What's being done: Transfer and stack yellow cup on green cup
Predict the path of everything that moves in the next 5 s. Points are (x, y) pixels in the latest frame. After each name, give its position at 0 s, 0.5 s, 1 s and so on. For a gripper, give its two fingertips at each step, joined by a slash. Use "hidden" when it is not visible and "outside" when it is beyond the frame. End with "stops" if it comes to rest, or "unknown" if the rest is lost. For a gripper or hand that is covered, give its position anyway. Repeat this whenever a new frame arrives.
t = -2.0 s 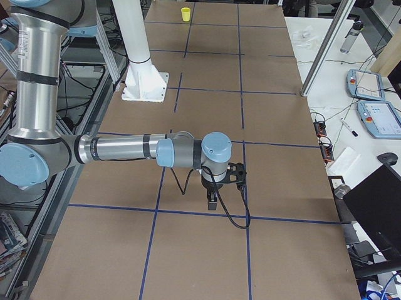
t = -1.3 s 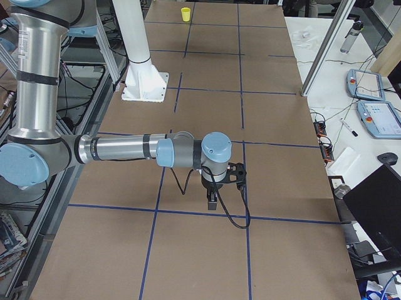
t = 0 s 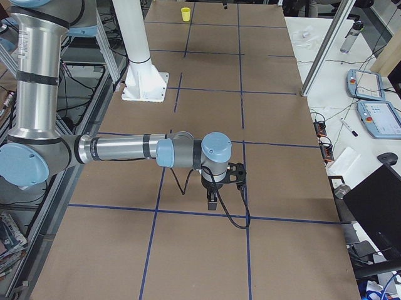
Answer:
robot's left gripper: (224, 2)/(224, 9) (214, 9)/(217, 17) (205, 10)/(212, 16) (198, 9)/(207, 14) (189, 10)/(199, 14) (182, 13)/(192, 15) (180, 13)/(190, 14) stops
robot's right gripper: (211, 184)/(211, 206) (211, 185)/(211, 206) (211, 184)/(211, 206) (211, 183)/(212, 204) (212, 182)/(212, 203) (212, 180)/(213, 201) (213, 179)/(214, 200) (213, 178)/(214, 200) stops

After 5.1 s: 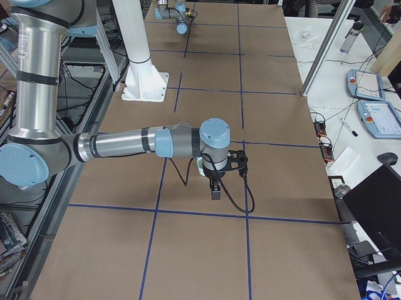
robot's left gripper: (179, 14)/(188, 15) (179, 14)/(189, 16) (180, 14)/(188, 15) (180, 10)/(188, 11) (189, 3)/(196, 5) outside outside outside outside outside outside

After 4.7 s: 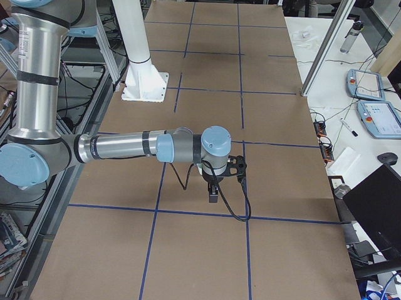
yellow cup: hidden hidden (264, 27) (257, 34) hidden hidden hidden (249, 61) stops
robot's left gripper: outside (278, 0)/(278, 5) (271, 22)/(270, 27) (258, 35)/(258, 42) (255, 42)/(256, 49) (257, 52)/(259, 59) (254, 57)/(255, 63) (252, 59)/(252, 66) (251, 60)/(251, 68) stops
robot's right gripper: (212, 177)/(212, 198) (212, 176)/(213, 198) (213, 175)/(214, 196) (216, 171)/(218, 192) (228, 154)/(229, 174) (238, 126)/(240, 144) (243, 94)/(243, 110) (250, 77)/(250, 91) (257, 64)/(257, 77) (258, 55)/(258, 66) (252, 54)/(253, 65)

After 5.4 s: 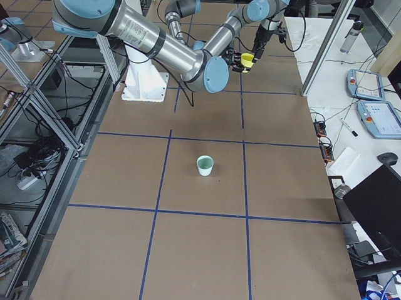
yellow cup: (247, 62) (246, 62) (246, 62) (246, 62) (246, 62) (246, 62) (246, 62) (247, 62) (249, 60) (255, 52) (262, 43)
robot's right gripper: (252, 54)/(253, 63) (250, 57)/(251, 66) (247, 60)/(248, 67) (247, 63)/(247, 66) (247, 63)/(247, 66) (247, 63)/(248, 66) (247, 64)/(247, 66) (247, 65)/(247, 65) (247, 64)/(247, 64) (252, 56)/(252, 56) (262, 46)/(262, 46)

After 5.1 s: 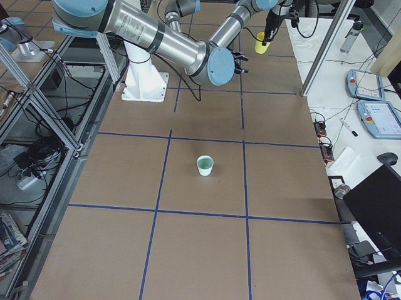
yellow cup: (263, 43) (262, 58) (262, 73) (257, 88) (243, 104) (232, 119) (222, 133) (211, 147) (208, 150) (206, 153) (205, 157)
robot's left gripper: (247, 60)/(247, 71) (246, 59)/(246, 70) (247, 51)/(246, 62) (255, 46)/(254, 55) (256, 41)/(254, 49) (250, 31)/(248, 39) (239, 23)/(238, 30) (235, 21)/(234, 28) stops
robot's right gripper: (263, 45)/(263, 46) (273, 54)/(273, 55) (270, 75)/(270, 75) (259, 92)/(259, 92) (245, 107)/(246, 107) (231, 127)/(232, 128) (220, 143)/(220, 143) (214, 151)/(214, 152) (210, 157)/(210, 158) stops

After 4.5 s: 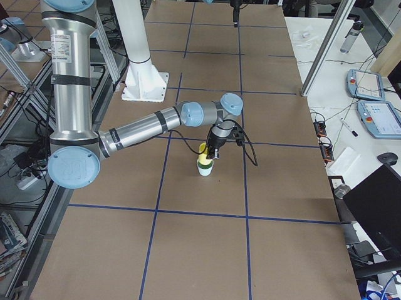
yellow cup: (206, 154) (205, 157) (205, 161) (205, 163) (205, 163) (205, 163) (205, 163) hidden hidden hidden hidden
robot's left gripper: (235, 21)/(234, 28) (235, 21)/(234, 28) (235, 21)/(234, 28) (235, 21)/(234, 28) (235, 21)/(234, 28) (235, 21)/(233, 28) (238, 13)/(235, 20) outside outside outside outside
robot's right gripper: (208, 158)/(208, 158) (208, 158)/(208, 159) (208, 159)/(208, 160) (208, 156)/(209, 162) (209, 151)/(211, 164) (209, 161)/(213, 179) (204, 172)/(206, 192) (202, 174)/(203, 195) stops

